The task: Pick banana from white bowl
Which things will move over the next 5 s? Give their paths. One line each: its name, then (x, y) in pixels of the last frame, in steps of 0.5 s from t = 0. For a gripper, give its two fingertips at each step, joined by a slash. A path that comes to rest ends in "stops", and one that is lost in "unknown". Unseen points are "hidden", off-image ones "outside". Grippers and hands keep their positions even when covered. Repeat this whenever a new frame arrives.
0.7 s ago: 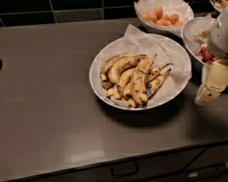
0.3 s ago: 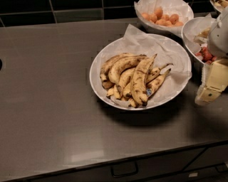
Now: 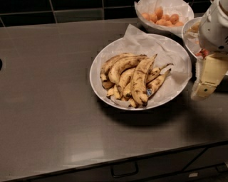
robot gripper: (185, 35)/(194, 98) (170, 33)/(190, 94) (161, 35)/(185, 91) (154, 39)/(180, 88) (147, 43)/(176, 85) (146, 49)/(172, 80) (141, 52)/(165, 80) (135, 57)/(157, 81) (133, 62)/(154, 82) (131, 64)/(152, 82) (130, 65)/(151, 83)

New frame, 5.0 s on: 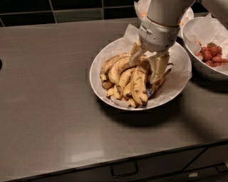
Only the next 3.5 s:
spotted yellow banana: (140, 80) (140, 80) (139, 79) (139, 77) (141, 73) (145, 70) (150, 67) (153, 65)
robot gripper: (130, 65)/(151, 83) (132, 66)/(148, 81) (133, 65)/(148, 79) (135, 61)/(149, 76) (136, 55)/(151, 71) (142, 52)/(156, 70) (148, 49)/(161, 68) (151, 47)/(165, 68)

